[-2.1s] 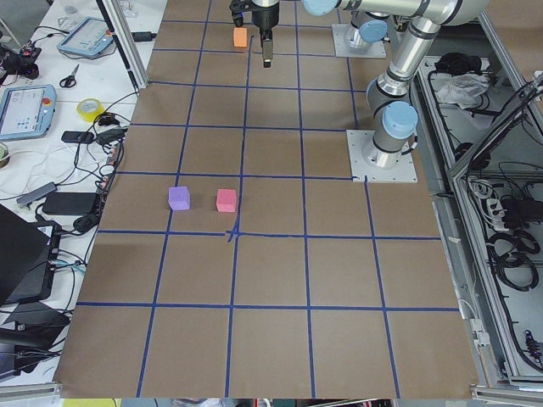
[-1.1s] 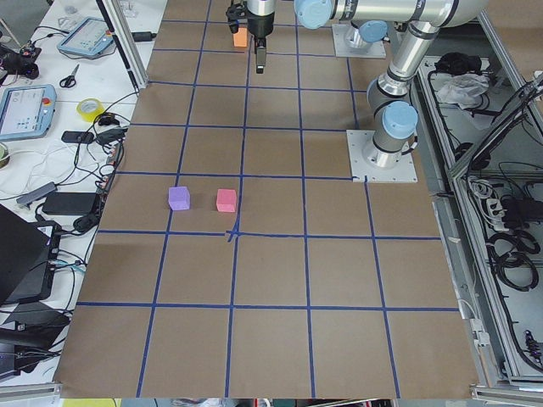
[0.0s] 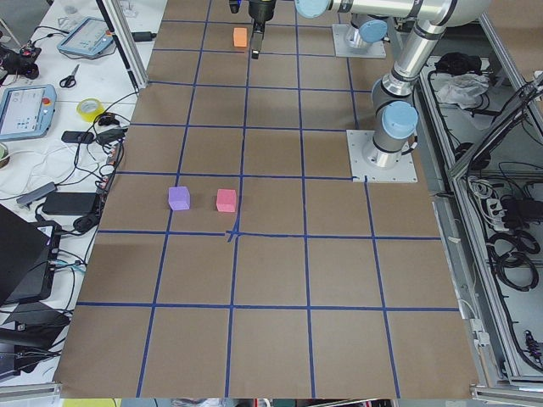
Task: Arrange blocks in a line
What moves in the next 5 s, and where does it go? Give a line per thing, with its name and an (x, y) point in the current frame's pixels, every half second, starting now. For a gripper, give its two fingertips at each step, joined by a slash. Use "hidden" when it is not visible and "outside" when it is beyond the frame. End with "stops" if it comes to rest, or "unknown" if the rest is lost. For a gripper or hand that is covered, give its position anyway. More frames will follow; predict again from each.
orange block: (240, 37) (240, 37) (240, 37) (240, 37) (240, 37) (240, 37) (240, 37) (240, 37) (237, 36) (233, 35) (229, 40)
robot's left gripper: (254, 60)/(256, 43) (257, 57)/(259, 41) (247, 54)/(250, 38) (238, 54)/(241, 38) (235, 53)/(238, 37) (238, 57)/(241, 41) (246, 64)/(249, 49) (243, 62)/(246, 46) stops
robot's right gripper: outside outside (267, 0)/outside (255, 12)/(256, 0) (240, 28)/(240, 16) (236, 32)/(235, 20) (238, 36)/(237, 25) (239, 42)/(239, 31) (240, 44)/(240, 34) (235, 37)/(235, 30) (229, 43)/(231, 36)

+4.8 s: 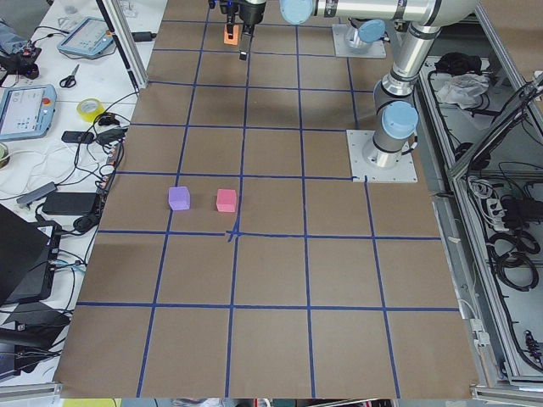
orange block: (231, 35) (227, 49) (223, 67) (221, 79) (221, 85) stops
robot's left gripper: (243, 60)/(246, 45) (242, 59)/(246, 44) (243, 60)/(246, 44) (242, 59)/(246, 44) (243, 59)/(246, 44) (243, 60)/(246, 44) (234, 68)/(238, 52) (219, 74)/(223, 58) (211, 77)/(214, 61) (208, 83)/(211, 68) (213, 90)/(215, 76)
robot's right gripper: (231, 40)/(232, 33) (226, 54)/(228, 47) (221, 73)/(223, 65) (221, 86)/(223, 79) (221, 92)/(223, 84) (219, 90)/(222, 78) (220, 59)/(223, 47) (225, 17)/(226, 5) (230, 6)/outside stops

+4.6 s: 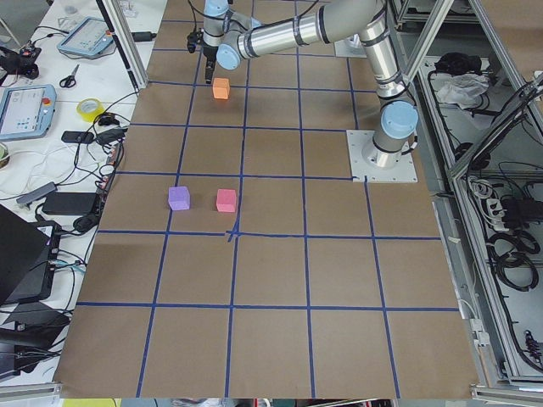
orange block: (221, 88) (218, 87) (215, 85) (212, 84) (205, 114) (198, 144) (191, 175) (191, 183) (191, 189) (195, 194) (199, 199)
robot's left gripper: (209, 84)/(211, 69) (214, 91)/(216, 77) (217, 92)/(218, 83) (208, 88)/(209, 80) (194, 111)/(195, 101) (185, 153)/(187, 142) (184, 179)/(187, 168) (184, 192)/(188, 180) (184, 193)/(187, 181) (184, 194)/(187, 182) (194, 203)/(196, 191)
robot's right gripper: (230, 5)/outside (230, 5)/outside (230, 5)/outside (230, 3)/outside (233, 3)/outside (233, 2)/outside outside outside stops

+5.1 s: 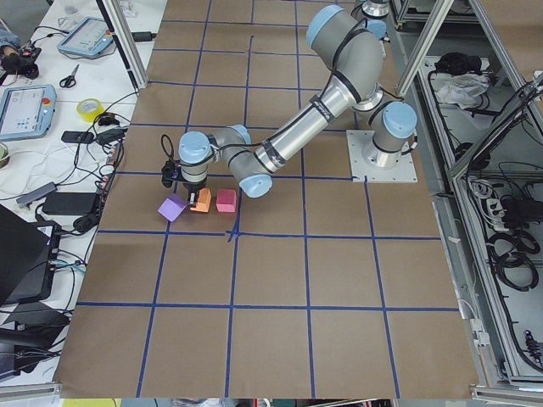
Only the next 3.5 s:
robot's left gripper: (194, 204)/(196, 192) (194, 204)/(195, 192) (196, 201)/(197, 189) (196, 202)/(197, 190) (195, 204)/(197, 192) (188, 208)/(192, 189) (191, 200)/(195, 178) (204, 160)/(209, 138)

